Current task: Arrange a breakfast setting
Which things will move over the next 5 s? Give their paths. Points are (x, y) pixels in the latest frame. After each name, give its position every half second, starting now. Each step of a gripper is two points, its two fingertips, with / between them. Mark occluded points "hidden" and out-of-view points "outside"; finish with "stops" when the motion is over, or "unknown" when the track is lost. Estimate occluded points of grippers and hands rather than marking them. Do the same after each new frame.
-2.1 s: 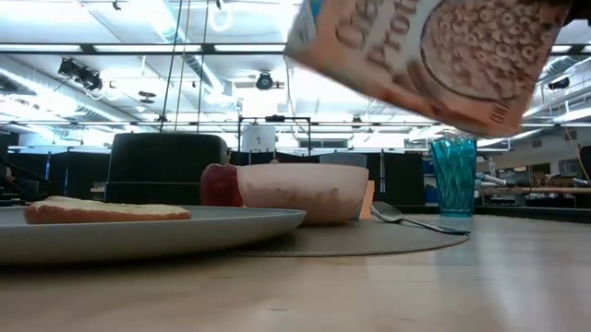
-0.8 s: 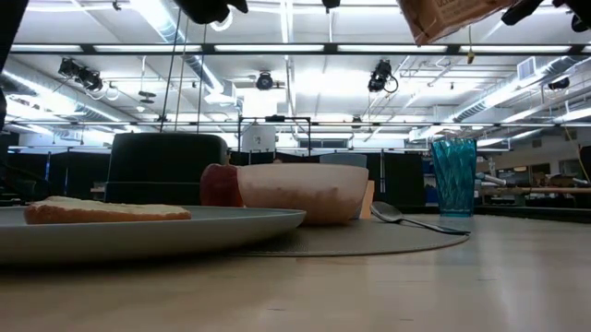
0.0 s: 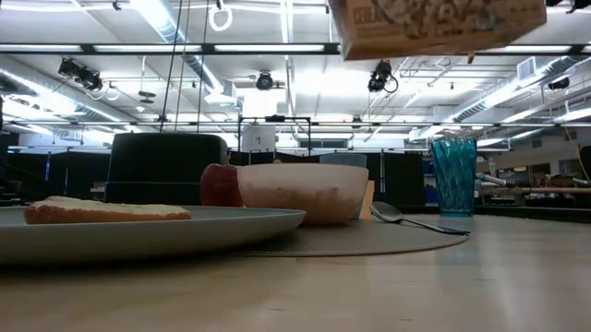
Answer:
Cheerios Protein cereal box: (438, 17) (473, 40) (501, 66) hidden hidden hidden hidden hidden hidden hidden hidden

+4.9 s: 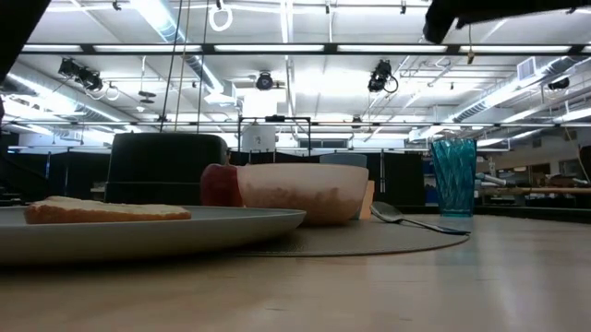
robot's left gripper: outside outside outside (568, 42)/outside (553, 1)/outside outside outside outside outside outside outside
robot's right gripper: outside outside outside outside outside outside outside outside/(506, 22) outside/(522, 26) outside/(537, 29) (538, 14)/(494, 45)

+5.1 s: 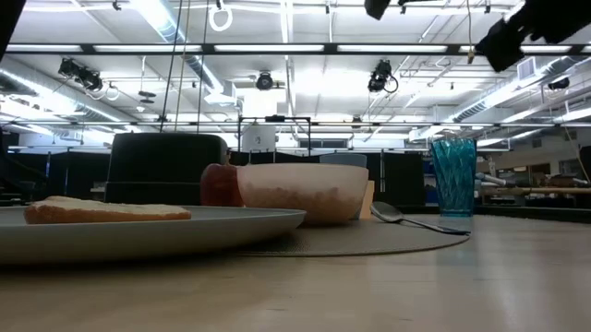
robot's left gripper: outside (380, 24)/(385, 15) (243, 61)/(243, 56) (176, 71)/(173, 67) (161, 78)/(157, 73) (159, 80)/(155, 74) (156, 88)/(152, 84) (132, 66)/(131, 66) (126, 59)/(126, 58) (133, 67)/(132, 67) (133, 67)/(132, 67)
robot's right gripper: (514, 22)/(478, 50) (442, 50)/(432, 64) (448, 42)/(448, 42) (466, 49)/(465, 50) (478, 30)/(478, 31) (461, 80)/(461, 80) (461, 90)/(460, 91) stops

